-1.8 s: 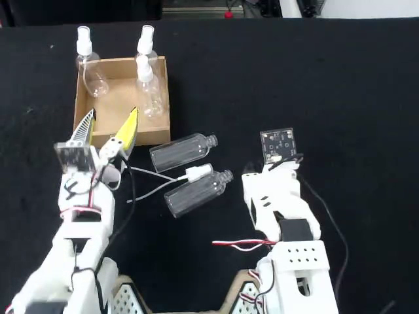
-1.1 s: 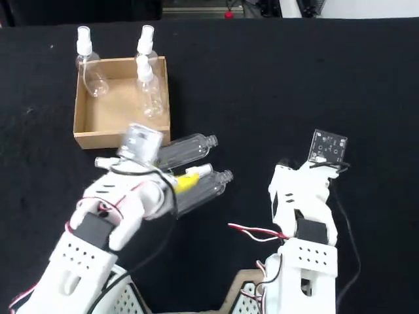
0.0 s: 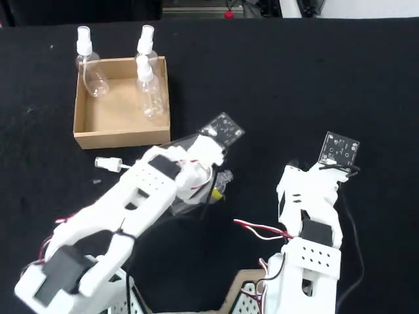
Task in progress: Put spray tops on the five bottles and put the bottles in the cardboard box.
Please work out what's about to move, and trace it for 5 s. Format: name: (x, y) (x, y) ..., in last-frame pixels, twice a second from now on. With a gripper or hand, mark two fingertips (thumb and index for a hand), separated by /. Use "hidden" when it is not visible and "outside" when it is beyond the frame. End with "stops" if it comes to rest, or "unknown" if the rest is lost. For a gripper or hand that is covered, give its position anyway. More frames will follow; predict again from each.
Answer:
clear plastic bottle: (197, 193) (198, 196) (189, 203) (125, 204) (61, 205) (26, 208) (28, 208) (27, 205) (27, 205) (27, 205) (24, 207)
left gripper: (204, 175)/(225, 198) (209, 182)/(227, 207) (200, 184)/(214, 206) (130, 187)/(149, 205) (61, 189)/(85, 204) (20, 191)/(46, 201) (21, 191)/(48, 202) (26, 188)/(54, 201) (26, 189)/(55, 201) (28, 189)/(58, 203) (26, 193)/(52, 206)

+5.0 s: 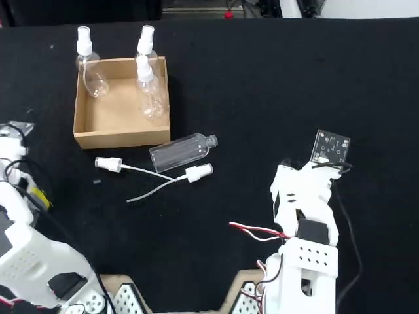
clear plastic bottle: (24, 207) (20, 212) (44, 205) (55, 203) (58, 205) (58, 206) (58, 206) (58, 206) (58, 206) (56, 208) (56, 210)
left gripper: (26, 193)/(52, 206) (18, 186)/(45, 191) (29, 184)/(55, 178) (35, 184)/(60, 172) (38, 186)/(63, 174) (39, 186)/(64, 175) (39, 186)/(64, 175) (39, 186)/(64, 175) (39, 186)/(64, 175) (36, 188)/(61, 177) (34, 188)/(59, 178)
right gripper: (285, 160)/(297, 162) (282, 155)/(295, 157) (239, 170)/(251, 166) (223, 174)/(232, 160) (198, 182)/(202, 162) (198, 183)/(198, 164) (199, 183)/(196, 164) (200, 181)/(196, 166) (200, 179)/(196, 167) (199, 178)/(196, 168) (203, 180)/(198, 171)

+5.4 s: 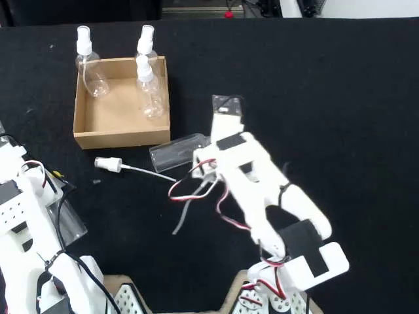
clear plastic bottle: (60, 210) (60, 210) (60, 210) (60, 210) (60, 210) (89, 189) (122, 172) (159, 173) (164, 171) (169, 168) (170, 167)
white spray top with tube: (203, 186) (227, 179) (251, 171) (251, 167) (250, 163) (264, 120) (278, 80) (280, 53) (243, 51) (206, 48) (181, 61)
left gripper: (38, 188)/(64, 176) (38, 188)/(64, 176) (38, 188)/(64, 176) (38, 188)/(64, 176) (38, 188)/(64, 176) (73, 160)/(102, 154) (112, 137)/(144, 139) (154, 136)/(187, 148) (158, 136)/(191, 148) (163, 136)/(194, 148) (164, 136)/(195, 148)
right gripper: (215, 179)/(207, 171) (240, 171)/(232, 164) (266, 163)/(257, 156) (264, 159)/(255, 152) (263, 154)/(253, 148) (272, 103)/(277, 101) (280, 55)/(298, 57) (281, 30)/(300, 34) (242, 28)/(262, 29) (202, 26)/(224, 25) (172, 40)/(194, 36)

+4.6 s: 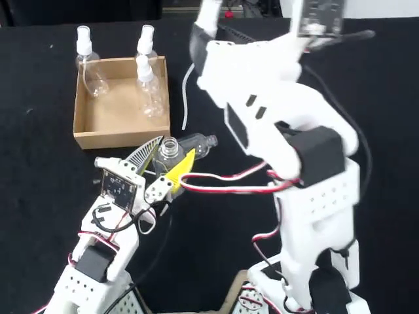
clear plastic bottle: (170, 167) (170, 167) (169, 167) (169, 168) (169, 168) (169, 169) (169, 169) (169, 169) (119, 148) (83, 128) (80, 113)
white spray top with tube: (199, 48) (177, 64) (176, 69) (175, 92) (174, 114) (174, 127) (169, 144) (169, 144) (110, 128) (66, 113) (60, 99)
left gripper: (164, 136)/(195, 148) (164, 136)/(195, 148) (164, 135)/(195, 148) (164, 136)/(195, 149) (165, 136)/(195, 150) (165, 136)/(195, 150) (164, 136)/(195, 149) (164, 136)/(195, 148) (100, 121)/(136, 123) (51, 107)/(92, 99) (44, 94)/(88, 83)
right gripper: (194, 26)/(216, 24) (167, 43)/(188, 39) (166, 48)/(187, 44) (166, 75)/(186, 69) (165, 102)/(184, 93) (168, 120)/(187, 106) (176, 112)/(209, 94) (251, 118)/(257, 116) (247, 132)/(253, 131) (244, 142)/(250, 140) (244, 142)/(250, 141)

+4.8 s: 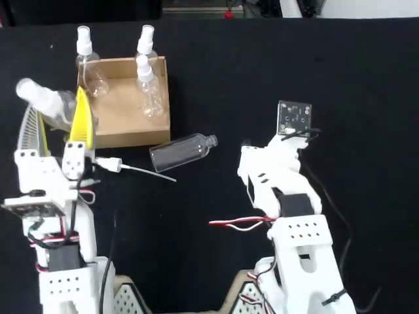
clear plastic bottle: (74, 117) (88, 108) (102, 98) (110, 99) (114, 92) stops
white spray top with tube: (52, 104) (73, 91) (94, 77) (101, 78) (106, 74) (107, 70) stops
left gripper: (34, 99)/(80, 86) (59, 86)/(99, 78) (84, 73)/(118, 69) (92, 74)/(124, 69) (97, 70)/(127, 65) stops
human hand: outside outside outside outside (79, 309)/(73, 296) (84, 297)/(77, 284) (85, 298)/(79, 285) (84, 297)/(79, 286) (81, 298)/(75, 287) (77, 299)/(71, 288) (75, 300)/(70, 288)

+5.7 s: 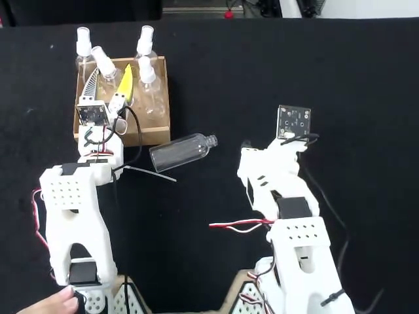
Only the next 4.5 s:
left gripper: (98, 67)/(130, 63) (96, 69)/(128, 65) (97, 68)/(128, 64) (97, 70)/(134, 68) (97, 71)/(139, 71) (95, 69)/(138, 69) (94, 68)/(136, 68) (93, 68)/(135, 68) (88, 67)/(133, 67) (85, 63)/(131, 63)
human hand: (76, 300)/(71, 288) (74, 305)/(69, 294) (78, 305)/(73, 295) (75, 306)/(70, 295) (73, 307)/(68, 294) (69, 308)/(64, 295) (65, 310)/(60, 296) (57, 313)/(52, 304) outside outside

